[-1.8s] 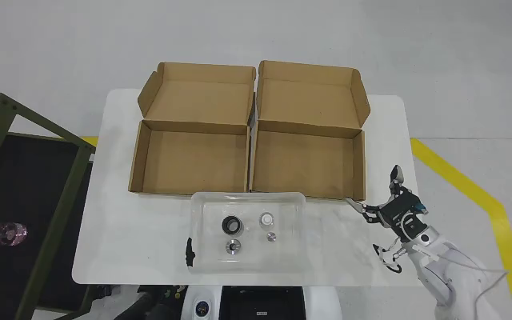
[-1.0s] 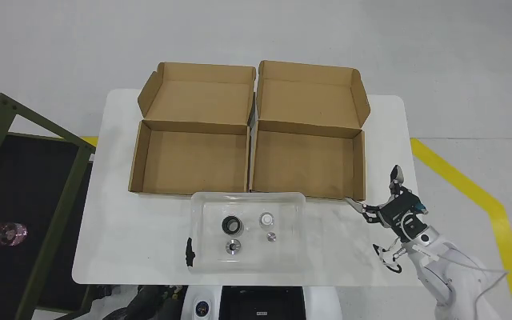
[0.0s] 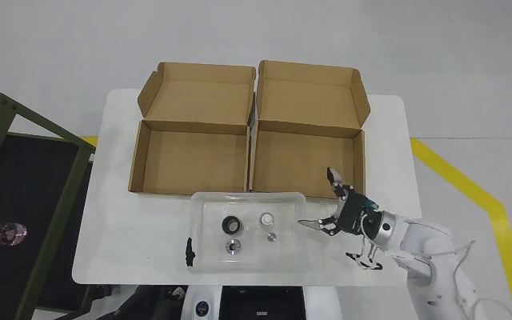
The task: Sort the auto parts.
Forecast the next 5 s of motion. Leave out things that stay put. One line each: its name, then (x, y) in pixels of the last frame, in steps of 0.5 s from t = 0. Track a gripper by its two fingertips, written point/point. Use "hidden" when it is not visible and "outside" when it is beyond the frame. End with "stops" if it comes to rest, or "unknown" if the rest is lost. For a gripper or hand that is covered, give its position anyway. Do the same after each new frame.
white plastic bottle: (266, 221) (266, 221) (266, 221) (266, 221) (263, 220) (258, 220) (255, 197) (271, 165) (286, 138) (287, 131) (278, 140)
robot's right gripper: (298, 225)/(323, 171) (268, 251)/(276, 190) (260, 265)/(262, 204) (262, 256)/(265, 203) (259, 232)/(261, 208) (247, 230)/(248, 213) (245, 210)/(248, 191) (262, 174)/(270, 154) (280, 141)/(290, 124) (280, 132)/(290, 119) (269, 143)/(276, 131)

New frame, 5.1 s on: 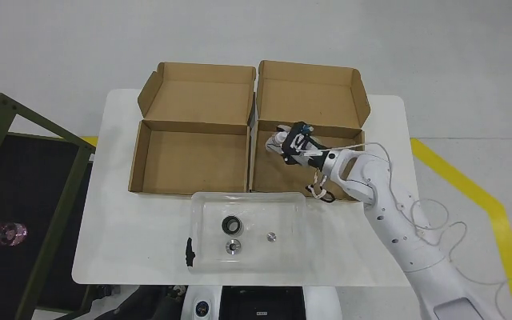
small metal lug nut: (271, 237) (271, 237) (271, 237) (271, 237) hidden hidden (271, 237) (271, 237) (271, 237) (266, 236) (254, 234)
robot's right gripper: (268, 144)/(275, 132) (264, 150)/(272, 135) (259, 159)/(282, 115) (257, 199)/(270, 141) (261, 238)/(265, 177) (267, 257)/(264, 199) (270, 262)/(264, 210) (271, 256)/(266, 218) (270, 249)/(267, 226) (264, 241)/(263, 233) (250, 240)/(249, 231)

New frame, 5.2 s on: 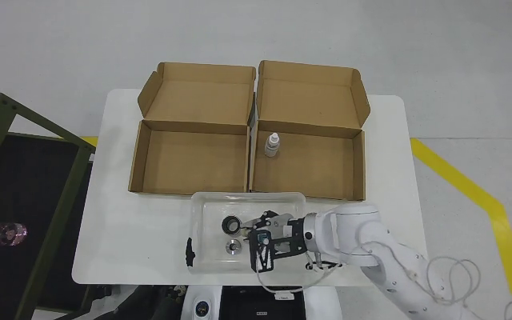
small metal lug nut: (249, 232) (256, 213) (266, 195) (278, 178) (290, 161) hidden hidden hidden (293, 153) stops
robot's right gripper: (244, 238)/(243, 229) (250, 217)/(251, 207) (261, 196)/(263, 187) (276, 171)/(278, 162) (283, 157)/(286, 150) (287, 157)/(289, 150) (288, 158)/(290, 151) (285, 162)/(290, 145) (282, 159)/(289, 136) (261, 187)/(268, 161) (237, 217)/(241, 188)

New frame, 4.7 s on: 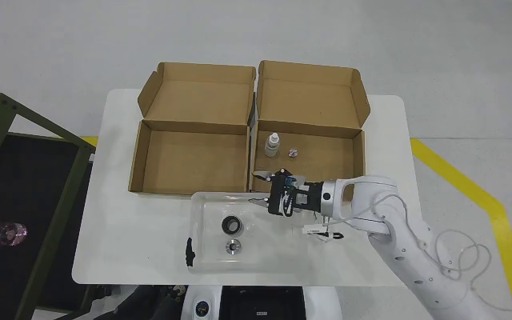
black cylindrical sleeve: (232, 226) (232, 226) (232, 226) (232, 226) (232, 226) (230, 225) (225, 224) (219, 221) (214, 210) (216, 182) (218, 158)
robot's right gripper: (249, 202)/(254, 174) (233, 224)/(236, 193) (225, 240)/(226, 210) (227, 242)/(226, 209) (229, 238)/(228, 207) (227, 241)/(227, 210) (222, 235)/(222, 212) (214, 234)/(214, 210) (207, 226)/(207, 199) (209, 194)/(212, 168) (210, 170)/(215, 146)

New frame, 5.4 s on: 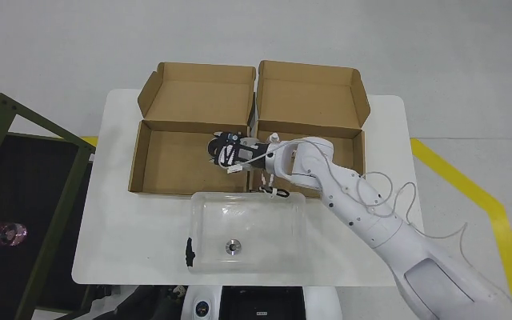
robot's right gripper: (210, 160)/(216, 138) (213, 154)/(219, 134) (215, 155)/(220, 136) (215, 158)/(222, 132) (201, 162)/(208, 129) (201, 211)/(203, 163) (214, 247)/(213, 196) (225, 261)/(222, 213) (231, 262)/(226, 219) (230, 258)/(227, 228) (223, 248)/(222, 234)

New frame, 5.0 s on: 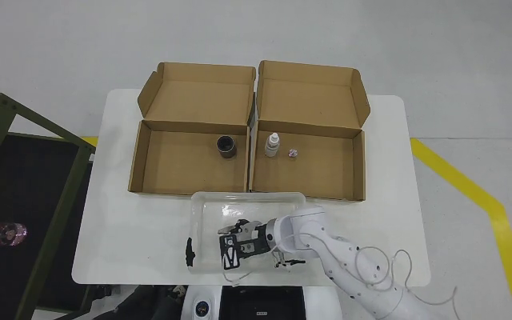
silver flanged bushing: (229, 242) (218, 229) (210, 214) (205, 193) (208, 179) (211, 165) (215, 162) hidden hidden hidden hidden
robot's right gripper: (223, 248)/(222, 234) (212, 238)/(210, 223) (203, 223)/(203, 206) (196, 203)/(198, 184) (199, 179)/(201, 162) (203, 168)/(205, 153) (208, 170)/(209, 156) (213, 176)/(213, 163) (216, 178)/(216, 166) (212, 179)/(213, 158) (202, 172)/(204, 147)

